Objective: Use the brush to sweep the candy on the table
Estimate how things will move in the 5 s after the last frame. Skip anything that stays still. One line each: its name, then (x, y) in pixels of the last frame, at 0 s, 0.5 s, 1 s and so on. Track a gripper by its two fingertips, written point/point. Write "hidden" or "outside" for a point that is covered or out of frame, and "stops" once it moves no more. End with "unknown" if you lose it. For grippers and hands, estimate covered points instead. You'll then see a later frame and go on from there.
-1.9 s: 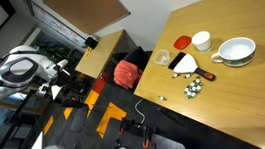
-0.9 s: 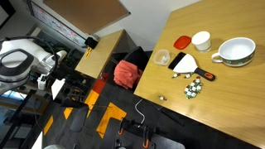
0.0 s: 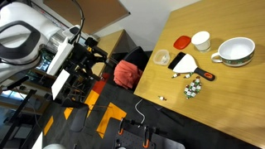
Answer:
gripper: (112, 66)/(100, 79) (114, 66)/(102, 78) (134, 59)/(120, 74) (163, 61)/(145, 76) (177, 60)/(156, 75) (192, 56)/(172, 71) (203, 69)/(183, 80) (203, 69)/(184, 80) (207, 70)/(189, 80) (210, 68)/(194, 79) (210, 69)/(194, 80)

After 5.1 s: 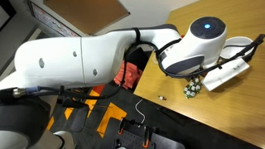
white brush with black and orange handle: hidden hidden hidden hidden hidden hidden hidden hidden (170, 70) (173, 75) (175, 80)
gripper: (209, 69)/(193, 80) (211, 66)/(197, 77) (213, 66)/(199, 77) (212, 67)/(198, 78) (210, 71)/(202, 77) (209, 70)/(204, 75) (205, 67)/(199, 72) (198, 66)/(192, 71) (188, 73)/(183, 79) (187, 79)/(182, 84) (198, 85)/(193, 92)

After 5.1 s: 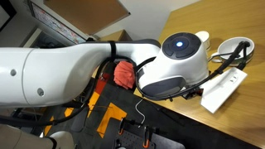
white brush with black and orange handle: (176, 82) (183, 86) hidden hidden hidden hidden hidden hidden hidden (193, 76) (193, 76)
pile of wrapped candies: (193, 88) hidden hidden hidden hidden (207, 96) stops
gripper: (201, 87)/(196, 94) (217, 93)/(210, 101) (237, 99)/(230, 107) (259, 104)/(250, 113) (237, 94)/(229, 101) (213, 75)/(205, 82) (197, 66)/(191, 72) (198, 69)/(192, 75) (205, 77)/(200, 82) (209, 77)/(202, 84) (212, 74)/(198, 89)

